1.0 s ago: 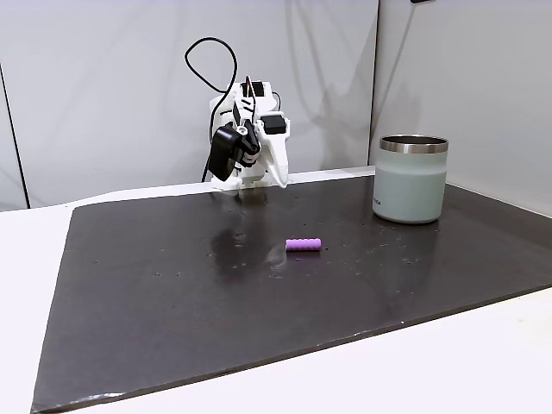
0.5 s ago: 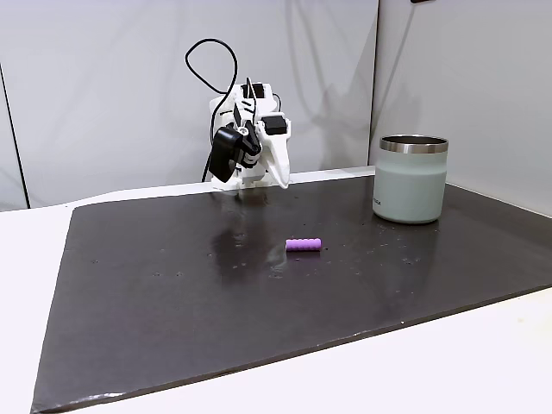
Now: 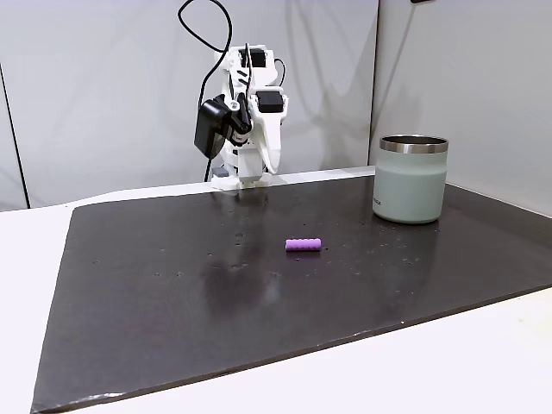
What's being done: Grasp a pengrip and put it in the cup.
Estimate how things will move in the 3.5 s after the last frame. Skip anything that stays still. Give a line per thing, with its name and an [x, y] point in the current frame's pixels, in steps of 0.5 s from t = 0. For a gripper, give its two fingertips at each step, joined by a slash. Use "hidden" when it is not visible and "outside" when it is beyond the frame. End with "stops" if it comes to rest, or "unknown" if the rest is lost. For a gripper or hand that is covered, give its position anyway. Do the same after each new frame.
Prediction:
purple pen grip: [304, 245] [304, 245] [304, 245] [304, 245] [304, 245] [318, 202] [336, 148] [354, 94]
white robot gripper: [274, 173]/[272, 172] [261, 210]/[260, 207] [276, 224]/[273, 216] [292, 235]/[289, 227] [294, 253]/[291, 241] [310, 210]/[307, 201] [330, 153]/[326, 147] [350, 96]/[345, 94]

